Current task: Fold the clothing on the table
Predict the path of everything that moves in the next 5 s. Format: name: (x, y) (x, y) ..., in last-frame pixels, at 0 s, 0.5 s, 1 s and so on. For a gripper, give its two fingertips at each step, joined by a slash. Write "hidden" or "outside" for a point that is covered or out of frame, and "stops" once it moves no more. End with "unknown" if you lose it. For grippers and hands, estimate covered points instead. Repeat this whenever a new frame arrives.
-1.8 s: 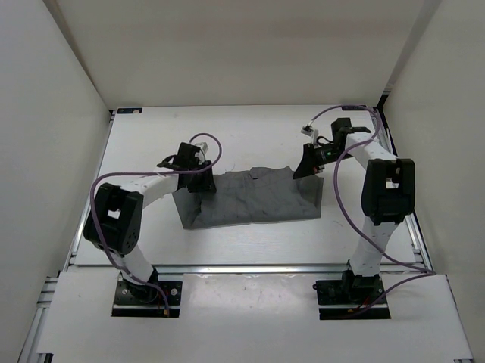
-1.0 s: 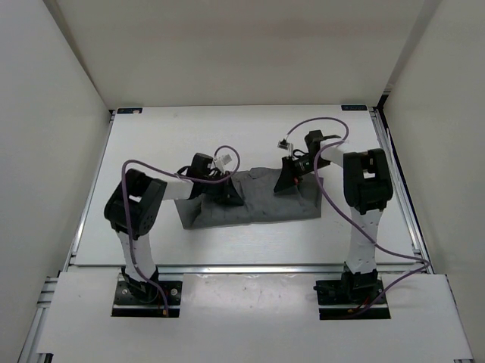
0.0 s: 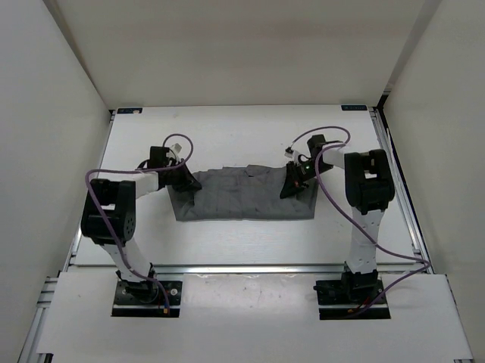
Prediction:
grey pleated skirt: (243, 194) (248, 195) (254, 196) (259, 197) (257, 200) (255, 204) (254, 206) (253, 206) (249, 213) (252, 212) (255, 211)
robot's left gripper: (201, 186)/(201, 186) (240, 177)/(240, 177) (250, 196)/(250, 196) (261, 200)/(261, 200) (264, 204)/(264, 204) (269, 202)/(269, 202) (266, 207)/(266, 207) (267, 201)/(267, 201) (274, 198)/(274, 198) stops
robot's right gripper: (281, 196)/(281, 196) (305, 184)/(318, 190) (308, 210)/(316, 226) (302, 214)/(309, 231) (307, 192)/(312, 211) (302, 189)/(308, 208) (310, 203)/(310, 203) (303, 197)/(303, 197) (291, 205)/(299, 200) (305, 213)/(319, 222) (313, 208)/(318, 227)

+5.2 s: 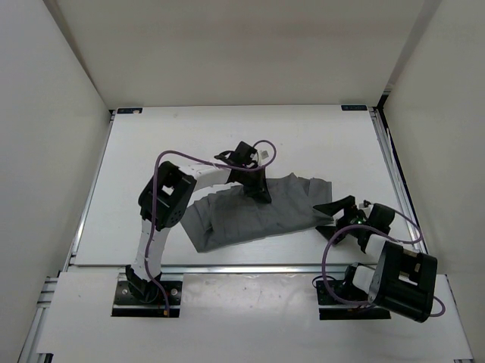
grey pleated skirt: (256, 210) (254, 213) (253, 215) (252, 216) (249, 215) (247, 212) (256, 206) (259, 201) (256, 199) (250, 205) (244, 210)
robot's left gripper: (271, 201)/(271, 201) (265, 212)/(265, 212) (268, 209)/(268, 209) (270, 205)/(270, 205) (270, 203)/(270, 203) (268, 207)/(268, 207) (266, 205)/(266, 205) (245, 207)/(245, 207) (219, 218)/(219, 218) (232, 221)/(232, 221) (235, 220)/(235, 220)
robot's right gripper: (316, 206)/(318, 226) (329, 195)/(333, 215) (322, 184)/(333, 198) (315, 197)/(326, 211) (304, 215)/(315, 227) (296, 214)/(299, 216) (307, 199)/(308, 199) (307, 195)/(307, 195) (305, 183)/(305, 183) (288, 187)/(288, 187) (270, 196)/(270, 196)

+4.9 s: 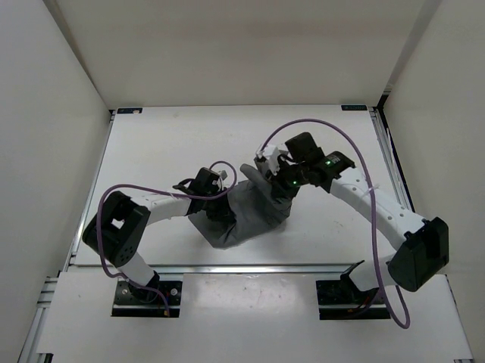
grey pleated skirt: (244, 209) (240, 215) (224, 227) (217, 231) (221, 224) (226, 216) (244, 206) (261, 196) (277, 187) (278, 186) (272, 186)
robot's left gripper: (235, 220)/(235, 220) (223, 206)/(223, 206) (181, 214)/(181, 214) (179, 224)/(179, 224) (198, 227)/(198, 227) (235, 218)/(235, 218) (262, 208)/(262, 208) (294, 193)/(294, 193) (291, 193)/(291, 193) (297, 190)/(297, 190) (268, 186)/(268, 186)
robot's right gripper: (273, 195)/(273, 195) (257, 204)/(257, 204) (236, 223)/(237, 218) (213, 227)/(213, 227) (228, 214)/(228, 214) (266, 180)/(266, 180) (298, 171)/(298, 171) (304, 168)/(304, 168) (286, 170)/(286, 170) (274, 172)/(274, 172) (269, 170)/(269, 170)

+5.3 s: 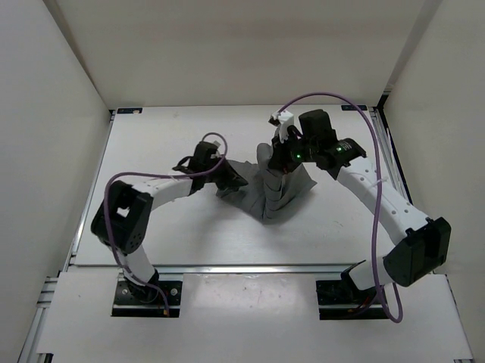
grey pleated skirt: (267, 187) (259, 186) (243, 186) (219, 191) (217, 191) (217, 191) (217, 191) (217, 191) (223, 189) (230, 186) (236, 184)
robot's left gripper: (246, 182)/(246, 182) (219, 180)/(219, 180) (223, 189)/(223, 189) (161, 197)/(161, 197) (174, 203)/(183, 191) (179, 217)/(184, 200) (168, 217)/(171, 199) (178, 223)/(189, 205) (186, 209)/(199, 192) (209, 172)/(209, 172) (241, 161)/(241, 161)
robot's right gripper: (268, 165)/(268, 165) (262, 167)/(262, 167) (227, 157)/(227, 157) (193, 192)/(204, 172) (231, 189)/(244, 164) (256, 177)/(271, 156) (263, 180)/(279, 160) (263, 180)/(280, 160) (268, 177)/(284, 158) (274, 177)/(292, 158) (279, 175)/(298, 158)

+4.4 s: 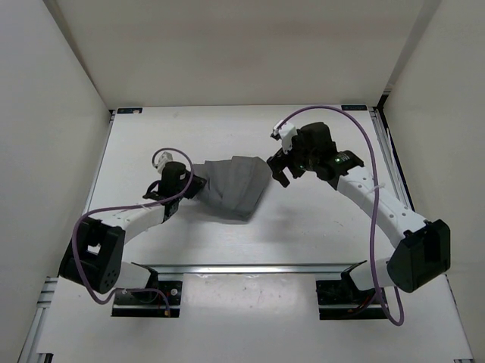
grey pleated skirt: (229, 186) (234, 185) (240, 184) (242, 184) (241, 185) (241, 186) (239, 186) (232, 185) (228, 184) (232, 183) (237, 182)
robot's left gripper: (204, 181)/(204, 180) (229, 160)/(229, 160) (237, 163)/(237, 163) (216, 186)/(226, 177) (177, 168)/(191, 152) (230, 177)/(233, 175) (223, 191)/(225, 190) (217, 186)/(221, 183) (209, 185)/(213, 182) (207, 168)/(213, 167) (230, 190)/(230, 190)
robot's right gripper: (273, 176)/(291, 157) (278, 176)/(296, 158) (285, 174)/(304, 158) (285, 176)/(304, 159) (285, 177)/(301, 162) (285, 184)/(285, 184) (260, 186)/(260, 186) (241, 202)/(241, 202) (238, 205)/(238, 205) (246, 173)/(246, 173) (283, 168)/(283, 168)

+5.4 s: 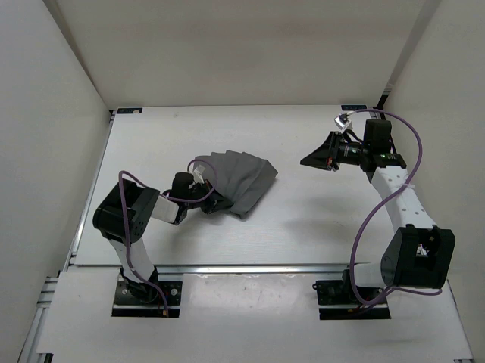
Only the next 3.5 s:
robot's left gripper: (232, 203)/(232, 203) (216, 155)/(216, 155) (206, 194)/(206, 194) (193, 143)/(211, 136) (151, 197)/(175, 186) (141, 207)/(167, 198) stops
robot's right gripper: (300, 161)/(300, 161) (301, 168)/(301, 168) (308, 156)/(308, 156) (306, 158)/(307, 158) (296, 181)/(315, 182) (298, 187)/(318, 187) (301, 194)/(322, 192) (304, 194)/(325, 191)

